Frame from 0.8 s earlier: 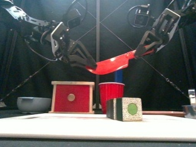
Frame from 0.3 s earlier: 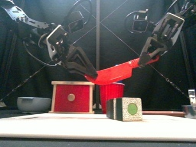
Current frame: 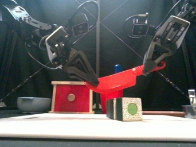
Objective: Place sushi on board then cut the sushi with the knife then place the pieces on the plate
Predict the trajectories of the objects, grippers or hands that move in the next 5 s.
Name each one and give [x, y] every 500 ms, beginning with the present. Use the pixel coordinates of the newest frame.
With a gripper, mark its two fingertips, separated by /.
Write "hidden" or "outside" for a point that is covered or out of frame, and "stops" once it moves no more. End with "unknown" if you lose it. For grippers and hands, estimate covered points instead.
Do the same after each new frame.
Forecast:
red plastic knife: [122, 80] [124, 85] [124, 87] [125, 95] [126, 104] [126, 105] [126, 93] [128, 82] [128, 88] [129, 94] [130, 102]
left gripper: [98, 85]/[96, 83] [98, 89]/[96, 87] [98, 91]/[96, 89] [98, 98]/[96, 96] [98, 105]/[96, 103] [98, 106]/[96, 104] [99, 92]/[97, 91] [100, 81]/[98, 80] [100, 88]/[98, 86] [100, 95]/[98, 93] [100, 102]/[98, 100]
right gripper: [146, 74]/[144, 72] [147, 80]/[146, 78] [147, 83]/[146, 80] [149, 94]/[147, 91] [151, 105]/[149, 103] [148, 107]/[146, 105] [148, 97]/[146, 95] [154, 83]/[152, 81] [155, 89]/[153, 87] [156, 94]/[154, 92] [158, 104]/[155, 101]

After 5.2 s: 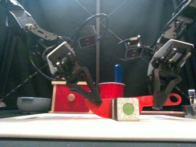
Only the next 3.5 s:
red plastic knife: [130, 106] [130, 106] [130, 91] [130, 82] [131, 87] [133, 98] [134, 101] [135, 104]
left gripper: [100, 105]/[98, 103] [100, 105]/[98, 103] [102, 89]/[100, 87] [102, 82]/[100, 81] [102, 87]/[100, 85] [102, 99]/[100, 96] [101, 101]/[99, 99] [100, 103]/[98, 101]
right gripper: [158, 109]/[156, 106] [156, 110]/[153, 107] [156, 95]/[154, 92] [160, 83]/[157, 81] [161, 89]/[158, 87] [163, 100]/[160, 98] [166, 103]/[163, 101] [169, 106]/[165, 103]

